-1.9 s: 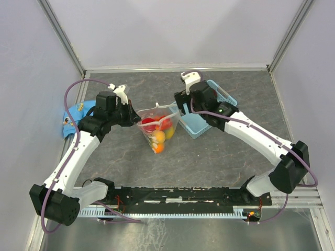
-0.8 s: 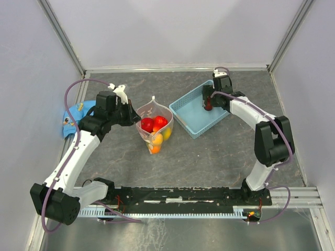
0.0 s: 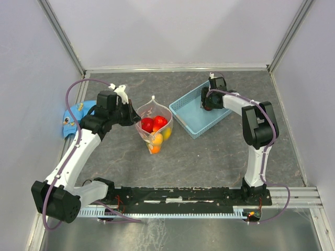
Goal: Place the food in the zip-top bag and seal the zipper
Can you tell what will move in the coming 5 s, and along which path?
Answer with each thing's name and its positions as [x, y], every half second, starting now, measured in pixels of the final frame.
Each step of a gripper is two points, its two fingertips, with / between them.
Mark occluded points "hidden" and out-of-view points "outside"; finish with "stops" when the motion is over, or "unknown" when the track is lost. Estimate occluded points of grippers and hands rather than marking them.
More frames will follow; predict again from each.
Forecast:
small dark plum: [208, 107] [208, 105] [202, 104] [188, 104] [168, 110] [150, 116] [147, 119] [148, 129] stops
robot's right gripper: [202, 106]/[213, 107] [204, 107]/[212, 107] [198, 100]/[207, 99] [182, 103]/[191, 100] [161, 114]/[169, 107] [146, 119]/[153, 111] [145, 118]/[155, 109] [146, 115]/[157, 105] [157, 108]/[171, 96] [188, 96]/[205, 89] [202, 101]/[216, 94]

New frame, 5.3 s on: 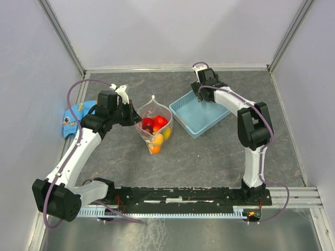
dark maroon apple: hidden [207, 97] [206, 100] [197, 101] [183, 100] [154, 108] [151, 117] [155, 126] [155, 127] [155, 127] hidden
robot's right gripper: [203, 96]/[218, 89] [202, 100]/[214, 93] [200, 102]/[212, 96] [198, 100]/[211, 95] [175, 101]/[189, 95] [148, 112]/[162, 104] [144, 116]/[159, 111] [144, 120]/[160, 114] [147, 122]/[164, 115] [151, 140]/[166, 131] [150, 145]/[159, 139]

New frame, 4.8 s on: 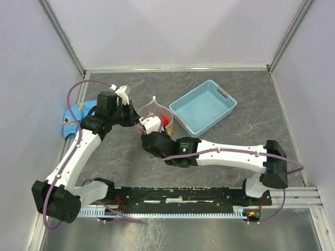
clear polka-dot zip-top bag: [155, 124] [155, 124] [156, 126] [160, 133] [175, 135] [184, 137] [186, 137] stops
dark maroon apple: hidden hidden hidden [160, 135] [178, 138] [190, 139] [192, 140] [193, 141] [193, 140] [193, 139] [196, 138]
bright red tomato: [162, 121] [161, 121] [161, 121] [162, 124] [172, 127] [180, 130] [182, 131] [183, 131] [183, 131] [182, 129] [182, 132]
small orange: hidden hidden hidden [170, 159] [190, 155] [203, 156] [205, 156] [205, 156] [206, 156] [203, 154] [206, 154]
robot's left gripper: [142, 120]/[142, 120] [142, 120]/[142, 120] [143, 120]/[143, 120] [143, 117]/[146, 117] [141, 118]/[149, 115] [151, 115]/[157, 115] [156, 116]/[161, 124] [163, 118]/[166, 127] [169, 121]/[170, 126] [167, 121]/[167, 121] [163, 122]/[163, 122]
robot's right gripper: [150, 144]/[159, 139] [150, 140]/[157, 136] [155, 134]/[155, 134] [167, 125]/[167, 125] [193, 128]/[193, 128] [206, 125]/[206, 125] [207, 128]/[207, 128] [207, 129]/[207, 129] [207, 128]/[207, 128] [212, 127]/[212, 127] [216, 127]/[216, 127]

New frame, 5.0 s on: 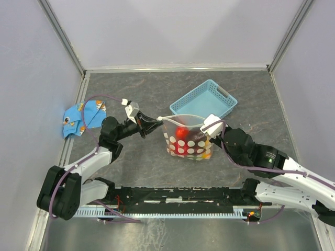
clear polka-dot zip-top bag: [187, 137] [186, 138] [183, 137] [182, 137] [182, 137] [182, 138] [181, 138] [179, 138] [175, 134] [170, 131] [167, 129]
dark maroon apple: [196, 138] [194, 137] [188, 136] [188, 138] [187, 138] [188, 138] [188, 138] [186, 138] [182, 136] [178, 131] [174, 127]
bright red tomato: [182, 132] [180, 131] [176, 131] [176, 132] [176, 132] [176, 133] [175, 133] [173, 132] [169, 128] [166, 123] [162, 121]
small orange: [206, 154] [202, 155] [198, 154] [198, 154] [198, 154] [197, 153] [197, 153] [195, 153] [189, 149] [186, 146] [183, 145]
robot's left gripper: [163, 122]/[163, 122] [161, 122]/[161, 122] [160, 122]/[160, 122] [160, 122]/[160, 122] [159, 122]/[159, 122] [159, 122]/[159, 122] [159, 122]/[159, 122] [158, 120]/[158, 120] [154, 115]/[154, 115] [147, 112]/[147, 112] [140, 109]/[140, 109]
robot's right gripper: [217, 126]/[217, 126] [219, 127]/[219, 127] [207, 130]/[214, 123] [172, 130]/[176, 118] [156, 129]/[156, 118] [156, 124]/[156, 118] [157, 120]/[157, 119] [168, 118]/[168, 117] [178, 119]/[178, 118] [188, 121]/[188, 120] [196, 124]/[196, 123]

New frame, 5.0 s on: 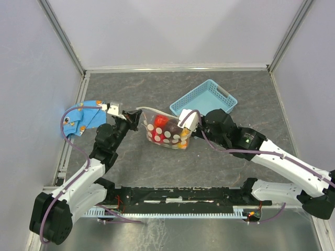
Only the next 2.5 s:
robot's left gripper: [140, 109]/[140, 109] [138, 109]/[138, 109] [117, 109]/[128, 106] [98, 109]/[113, 106] [92, 123]/[110, 122] [94, 123]/[111, 122]
robot's right gripper: [195, 123]/[195, 122] [197, 126]/[198, 125] [196, 131]/[207, 117] [230, 124]/[253, 117] [240, 129]/[262, 128] [238, 128]/[260, 129]

